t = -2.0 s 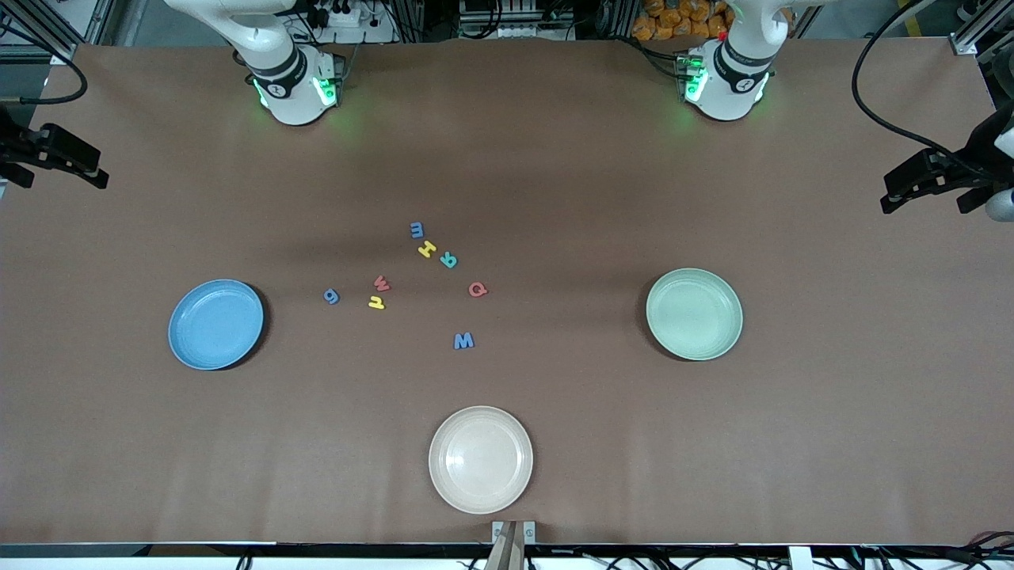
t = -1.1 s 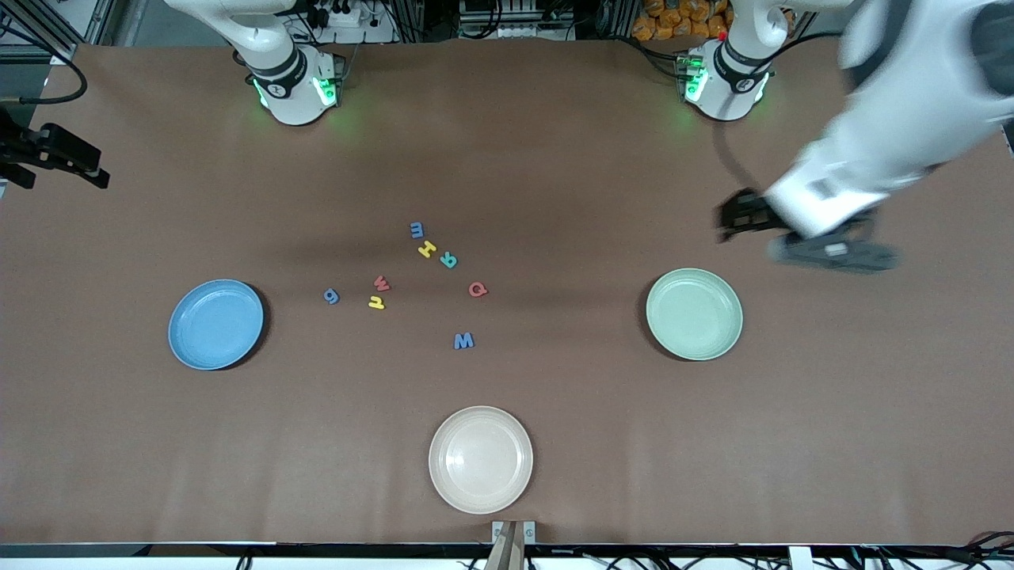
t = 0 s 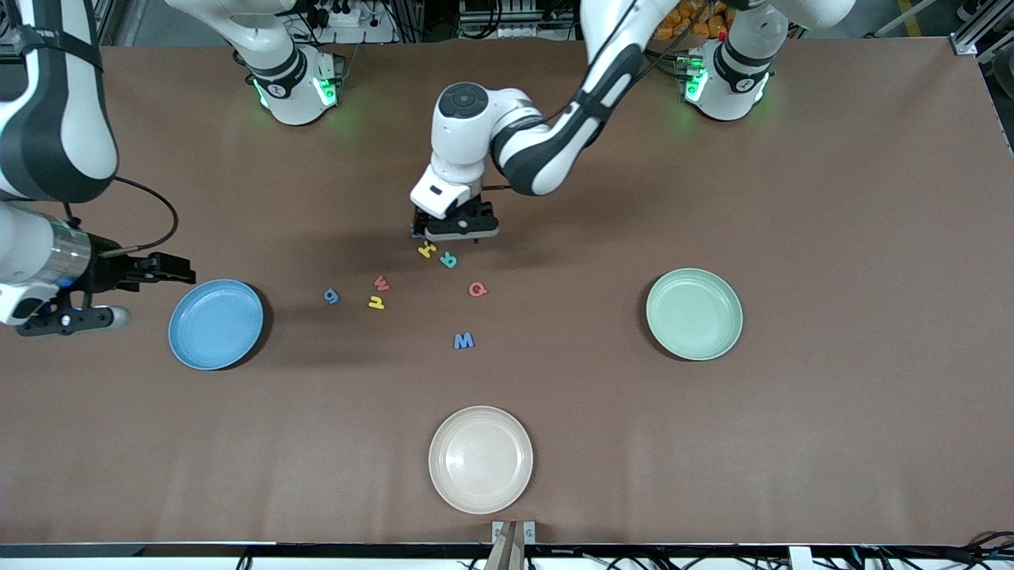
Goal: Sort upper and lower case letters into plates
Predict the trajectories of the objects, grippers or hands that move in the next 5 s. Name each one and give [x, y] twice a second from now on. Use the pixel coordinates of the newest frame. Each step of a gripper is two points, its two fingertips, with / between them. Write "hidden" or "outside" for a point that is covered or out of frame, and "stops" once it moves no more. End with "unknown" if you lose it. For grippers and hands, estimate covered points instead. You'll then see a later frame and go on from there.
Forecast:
robot's left gripper: [428, 242]/[471, 239] [428, 226]/[456, 203] [431, 236]/[449, 204] [410, 260]/[430, 230] [419, 256]/[443, 227] [421, 250]/[444, 220] [418, 262]/[442, 234] [411, 265]/[433, 235] stops
robot's right gripper: [142, 285]/[194, 278] [170, 290]/[220, 282] [174, 292]/[223, 282] [168, 282]/[219, 275] [171, 279]/[223, 272] [163, 281]/[215, 276] [172, 306]/[222, 302] [199, 312]/[246, 308] [203, 303]/[250, 298] [184, 298]/[229, 298] [183, 299]/[230, 298]

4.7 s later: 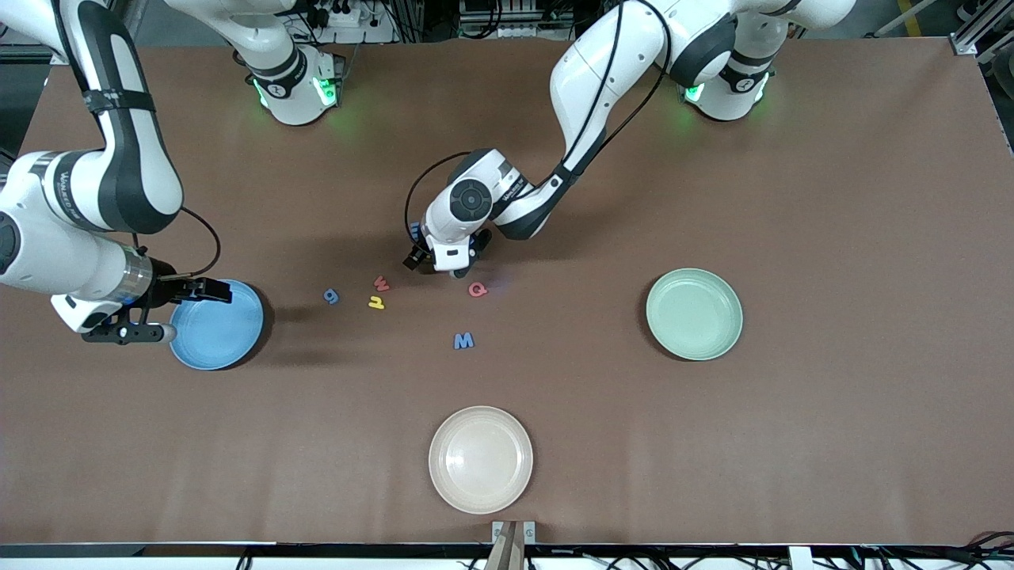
robot's left gripper: [410, 259]/[431, 232] [412, 257]/[426, 238] [413, 257]/[427, 237] [415, 258]/[430, 237] [418, 256]/[427, 242] [419, 255]/[426, 244] [428, 242]/[436, 230] [445, 229]/[454, 216] [520, 235]/[532, 225] [622, 237]/[637, 231] [669, 261]/[684, 259]
robot's right gripper: [184, 298]/[229, 298] [193, 299]/[240, 295] [234, 291]/[279, 285] [277, 293]/[320, 283] [296, 298]/[336, 286] [314, 297]/[352, 283] [314, 298]/[351, 285] [321, 299]/[342, 292] [317, 302]/[328, 299] [256, 301]/[269, 299] [194, 307]/[207, 306]

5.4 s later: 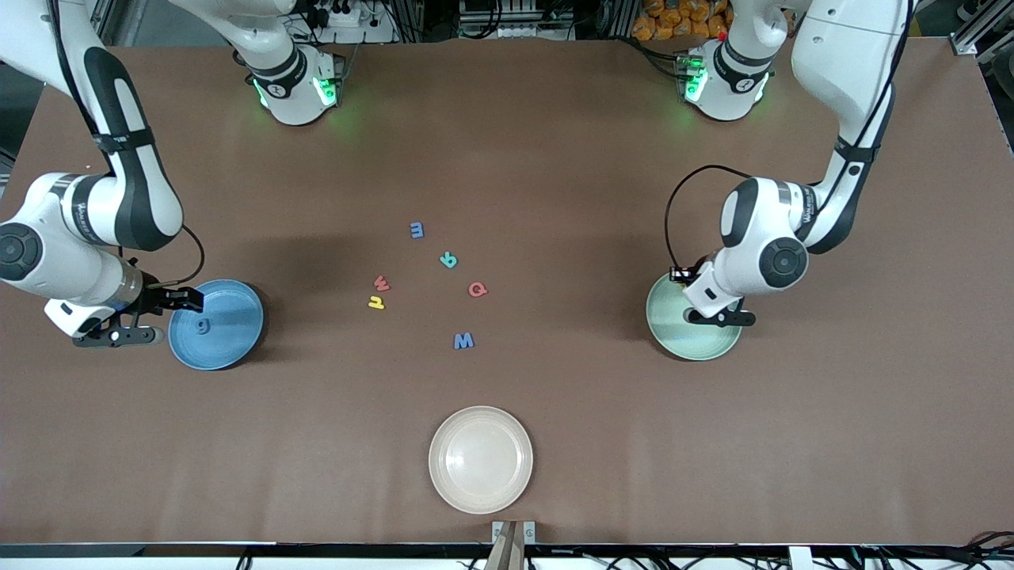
robot's left gripper: [678, 279]/[692, 280] [667, 281]/[697, 280] [571, 266]/[605, 251] [488, 271]/[512, 244] [461, 298]/[473, 263] [475, 309]/[483, 273] [474, 314]/[475, 277] [472, 316]/[470, 278] [468, 312]/[469, 275] stops
robot's right gripper: [164, 311]/[200, 308] [166, 310]/[212, 306] [230, 304]/[274, 304] [253, 305]/[294, 311] [288, 302]/[326, 316] [296, 308]/[333, 325] [314, 317]/[350, 335] [317, 317]/[353, 334] [314, 317]/[349, 335] [335, 314]/[372, 328] [356, 306]/[394, 315]

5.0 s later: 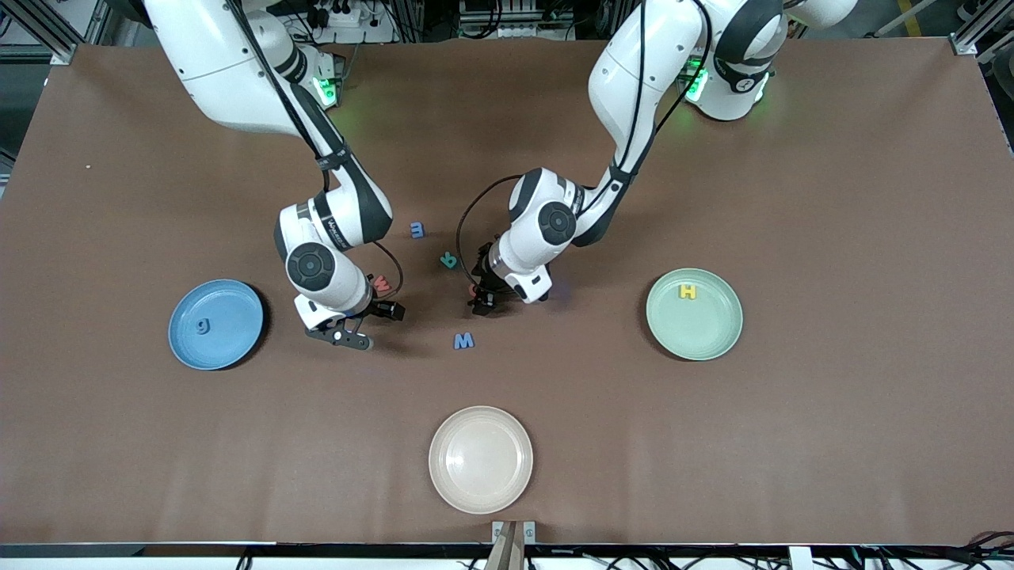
red letter Q: [477, 290] [477, 289] [479, 284] [487, 277] [539, 259] [600, 247] hidden [667, 318] stops
robot's left gripper: [471, 305]/[473, 276] [470, 298]/[471, 281] [472, 294]/[473, 277] [475, 285]/[478, 268] [529, 263]/[538, 246] [625, 253]/[640, 242] [691, 260]/[709, 256] [694, 266]/[713, 264] [671, 272]/[706, 266] [560, 271]/[592, 250] [459, 268]/[481, 240]
robot's right gripper: [356, 306]/[394, 315] [358, 305]/[396, 313] [359, 301]/[396, 310] [358, 299]/[395, 308] [364, 300]/[391, 307] [369, 302]/[384, 306] [342, 308]/[357, 313] [252, 328]/[266, 336] [188, 336]/[203, 343] [185, 328]/[221, 344] [219, 328]/[253, 349]

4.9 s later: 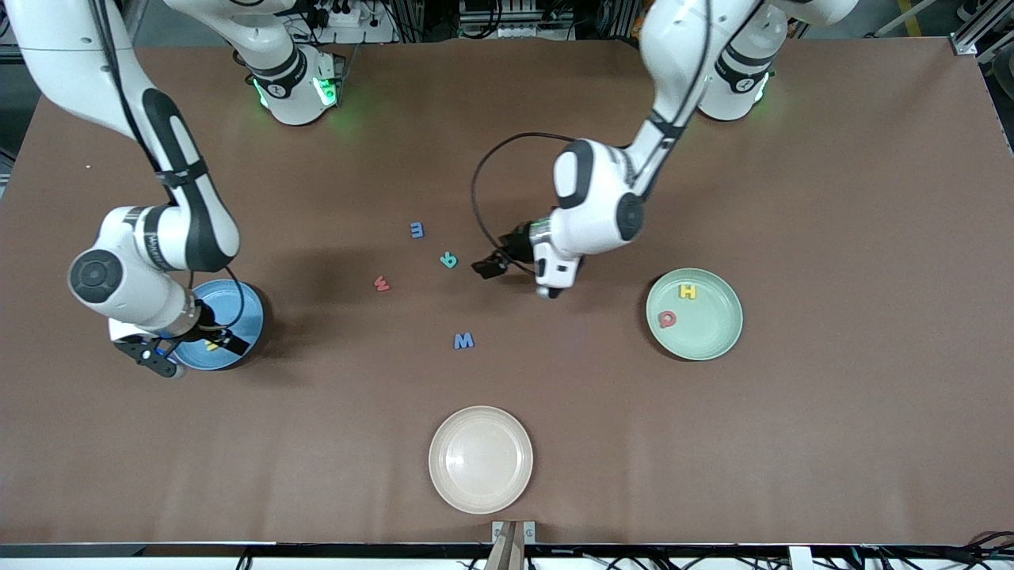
robot's left gripper: [475, 269]/[499, 243] [424, 264]/[439, 231] [428, 273]/[437, 238] [442, 284]/[452, 249] [441, 278]/[453, 244] [441, 274]/[453, 240] [439, 271]/[449, 243] [439, 272]/[448, 246] [440, 271]/[449, 248] [442, 266]/[446, 255] [443, 267]/[447, 256]
robot's right gripper: [209, 328]/[244, 348] [241, 326]/[274, 350] stops

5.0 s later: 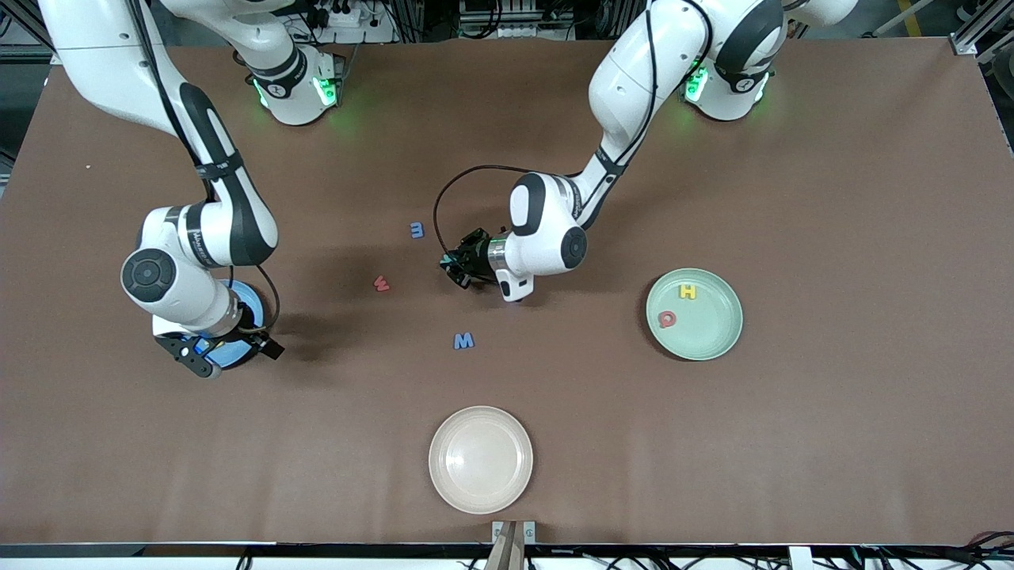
teal letter R: [448, 260] [458, 255] [530, 253] [648, 263] [679, 277] [695, 293] [703, 308] [703, 314] hidden hidden hidden
robot's left gripper: [443, 267]/[447, 256] [451, 261]/[457, 250] [524, 261]/[531, 251] [640, 267]/[649, 260] [673, 275]/[684, 269] [687, 290]/[698, 285] [702, 308]/[713, 302] [684, 320]/[711, 305] [626, 316]/[654, 291] [576, 301]/[604, 273] [509, 291]/[547, 271]
robot's right gripper: [246, 326]/[278, 351] [249, 326]/[282, 350] [289, 328]/[330, 336] [348, 312]/[390, 307] [357, 300]/[395, 286] [356, 293]/[394, 280] [359, 291]/[396, 277] [367, 289]/[394, 279] [376, 288]/[387, 284] [331, 299]/[343, 296] [240, 310]/[253, 310]

